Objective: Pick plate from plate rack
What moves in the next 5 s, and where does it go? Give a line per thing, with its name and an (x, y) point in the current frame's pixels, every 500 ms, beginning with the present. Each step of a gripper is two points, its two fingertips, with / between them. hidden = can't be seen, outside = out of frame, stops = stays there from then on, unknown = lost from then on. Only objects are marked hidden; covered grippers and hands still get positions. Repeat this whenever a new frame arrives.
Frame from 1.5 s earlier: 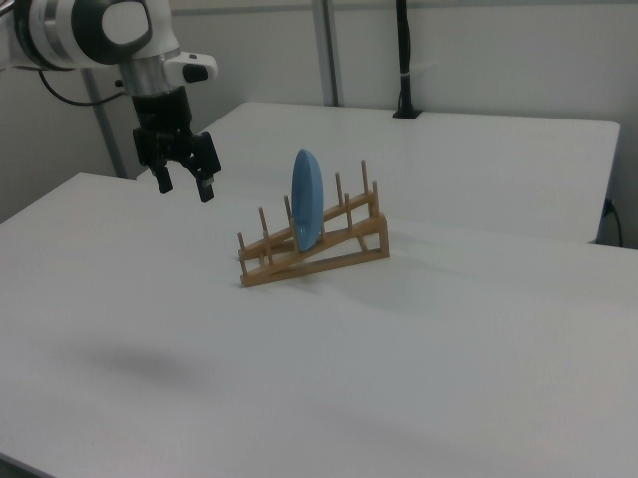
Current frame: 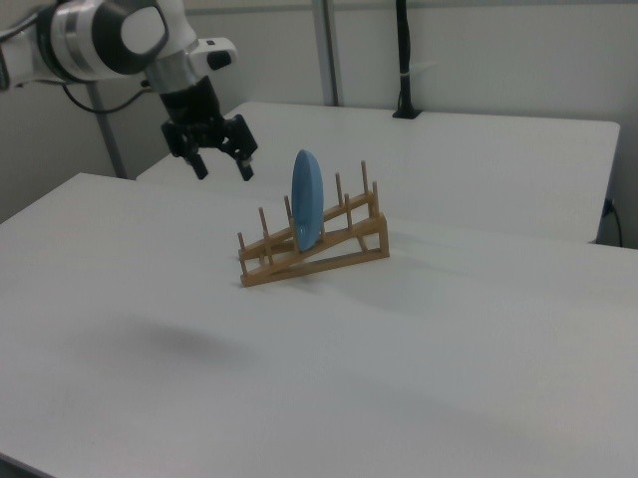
blue plate: (307, 200) (307, 200) (307, 200) (307, 200) (307, 194) (301, 169) (296, 144) (262, 174) (216, 227) (173, 277) (156, 304)
gripper: (249, 178)/(207, 177) (303, 174)/(274, 176) (324, 184)/(306, 186) (327, 192)/(314, 194) (321, 192)/(318, 192) (325, 185)/(323, 186) (323, 134)/(321, 134) (298, 129)/(296, 129) (250, 187)/(248, 187) (218, 269)/(215, 269) (191, 312)/(188, 312)

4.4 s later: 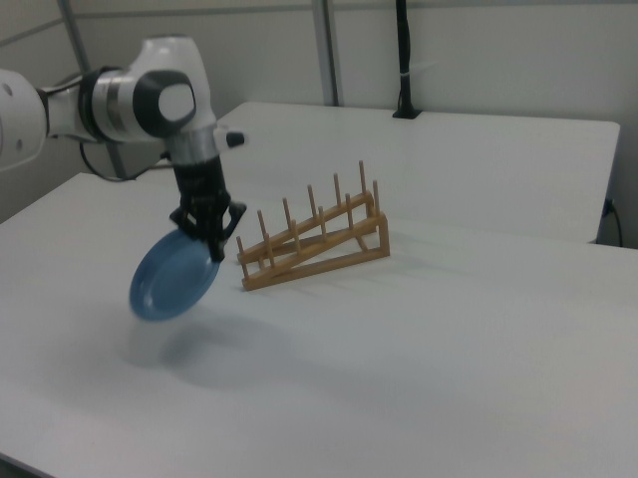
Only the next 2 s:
blue plate: (175, 274) (158, 301) (141, 328) (134, 341) (134, 341)
gripper: (223, 259)/(220, 259) (192, 307)/(190, 306) (191, 335)/(185, 335) (218, 285)/(178, 283) (206, 204)/(165, 201)

